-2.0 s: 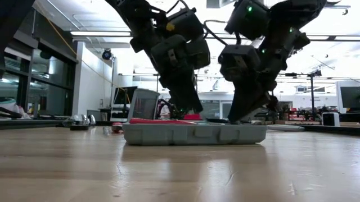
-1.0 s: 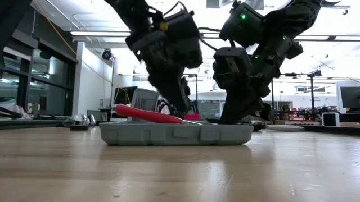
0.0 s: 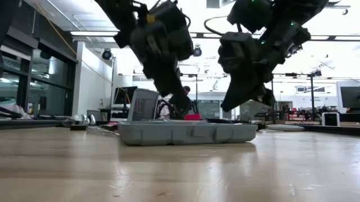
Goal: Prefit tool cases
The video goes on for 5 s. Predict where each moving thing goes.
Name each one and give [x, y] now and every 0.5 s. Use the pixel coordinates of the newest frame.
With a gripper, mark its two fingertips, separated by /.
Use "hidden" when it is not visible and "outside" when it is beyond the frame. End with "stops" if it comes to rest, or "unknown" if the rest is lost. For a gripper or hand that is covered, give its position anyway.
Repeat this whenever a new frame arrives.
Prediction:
robot's left gripper: [184, 99]/[184, 99] [192, 100]/[192, 100] [185, 140]/[185, 140] [187, 128]/[187, 128] [203, 74]/[203, 74] [203, 73]/[203, 73] [172, 97]/[172, 97] [125, 128]/[125, 128] [127, 114]/[127, 114] [111, 127]/[111, 127] [127, 131]/[127, 131]
robot's right gripper: [224, 110]/[224, 110] [237, 112]/[237, 112] [243, 130]/[243, 130] [235, 110]/[235, 110] [233, 80]/[233, 80] [237, 72]/[237, 72] [223, 89]/[223, 89] [224, 127]/[224, 127] [228, 133]/[228, 133] [229, 133]/[229, 133] [232, 133]/[232, 133]

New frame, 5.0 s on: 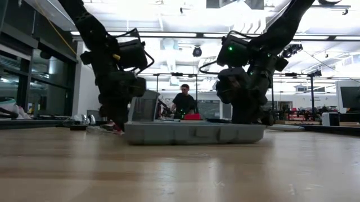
clear-handled tester screwdriver: [103, 131] [103, 131] [103, 131] [103, 131] [104, 131] [107, 130] [79, 130] [60, 130] [57, 130] [60, 125] [62, 120]
red and black pliers: [114, 127] [114, 127] [115, 126] [118, 125] [127, 122] [128, 123] [124, 126] stops
robot's left gripper: [127, 131]/[127, 131] [108, 116]/[108, 116] [102, 122]/[94, 121] [103, 135]/[92, 135] [98, 142]/[95, 142] [105, 136]/[104, 136] [141, 101]/[141, 100] [91, 114]/[91, 114] [62, 122]/[63, 121] [46, 143]/[46, 143] [61, 126]/[62, 126]
robot's right gripper: [232, 133]/[232, 133] [239, 108]/[239, 108] [241, 106]/[241, 106] [241, 106]/[241, 106] [242, 107]/[242, 107] [251, 98]/[251, 98] [259, 85]/[259, 85] [262, 88]/[262, 88] stops

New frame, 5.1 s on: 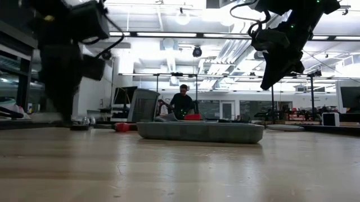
clear-handled tester screwdriver: [63, 118] [142, 90] [190, 103] [186, 112] [189, 114] [192, 114] [191, 119] hidden hidden hidden hidden
robot's left gripper: [67, 121]/[67, 121] [142, 94]/[141, 94] [184, 108]/[184, 108] [184, 118]/[183, 118] [184, 118]/[182, 117] [185, 118]/[183, 116] [186, 121]/[184, 120] [186, 126]/[184, 123] [187, 110]/[186, 108] [156, 112]/[156, 110] [145, 133]/[144, 132]
robot's right gripper: [264, 89]/[264, 89] [262, 88]/[262, 88] [260, 88]/[260, 88] [260, 88]/[260, 88] [260, 88]/[260, 88] [259, 88]/[259, 88] [259, 88]/[259, 88] [259, 88]/[259, 88] [257, 87]/[257, 87] [210, 99]/[210, 99] [200, 125]/[200, 125]

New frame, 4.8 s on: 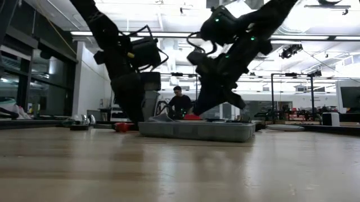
gray plastic tool case: [197, 131] [201, 132] [207, 133] [210, 133] [210, 133] [212, 134] [201, 133] [193, 133] [192, 133] [188, 134] [187, 135]
robot's left gripper: [145, 131]/[144, 130] [148, 129]/[148, 128] [167, 95]/[166, 94] [179, 100]/[178, 98] [184, 124]/[183, 123] [176, 139]/[175, 138] [178, 118]/[177, 117] [178, 111]/[177, 110] [156, 130]/[155, 129] [148, 118]/[147, 117] [154, 104]/[153, 103]
robot's right gripper: [195, 113]/[195, 113] [203, 131]/[203, 131] [203, 125]/[203, 125] [218, 123]/[218, 123] [223, 125]/[223, 125] [231, 137]/[231, 137] [229, 115]/[229, 115] [230, 114]/[230, 114] [226, 126]/[226, 126] [224, 125]/[224, 125] [215, 119]/[215, 119]

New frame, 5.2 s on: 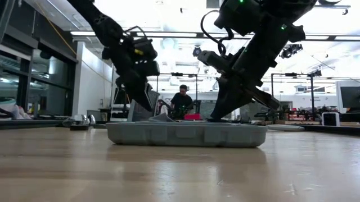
red and black pliers: [123, 127] [123, 127] [123, 127] hidden hidden hidden [107, 127] stops
black tape roll: [79, 127] [79, 127] [79, 127] [79, 127] [79, 127] [79, 127] [72, 127] [69, 127] stops
robot's left gripper: [152, 111]/[151, 110] [134, 132]/[134, 132] [109, 130]/[109, 130] [123, 114]/[123, 114] [138, 127]/[138, 127] [122, 134]/[122, 134] [112, 112]/[112, 112] [130, 107]/[130, 108] [103, 126]/[103, 126] [107, 107]/[107, 107] [101, 122]/[105, 120]
robot's right gripper: [215, 118]/[215, 118] [209, 114]/[209, 114] [209, 114]/[209, 114] [209, 114]/[209, 114] [205, 111]/[205, 111] [207, 112]/[207, 112] stops

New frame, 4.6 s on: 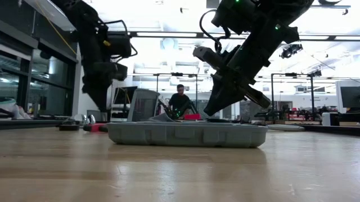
red and black pliers: [103, 128] [106, 128] [113, 127] [119, 126] [119, 121] hidden hidden [127, 127] [130, 116] [140, 91] [149, 68]
robot's left gripper: [104, 111]/[104, 111] [97, 125]/[102, 123] [107, 129]/[113, 126] [110, 128]/[116, 125] [108, 128]/[113, 127] [115, 123]/[121, 120] [121, 123]/[127, 120] [113, 139]/[117, 139] [113, 132]/[113, 132] [120, 103]/[120, 103] [144, 77]/[143, 76]
robot's right gripper: [208, 114]/[208, 114] [208, 114]/[208, 114] [208, 114]/[208, 114] [209, 114]/[209, 114] [209, 114]/[209, 114] [210, 115]/[210, 115] [214, 118]/[214, 118] [214, 118]/[214, 118] [208, 110]/[208, 110] [210, 81]/[210, 81] [222, 48]/[222, 48]

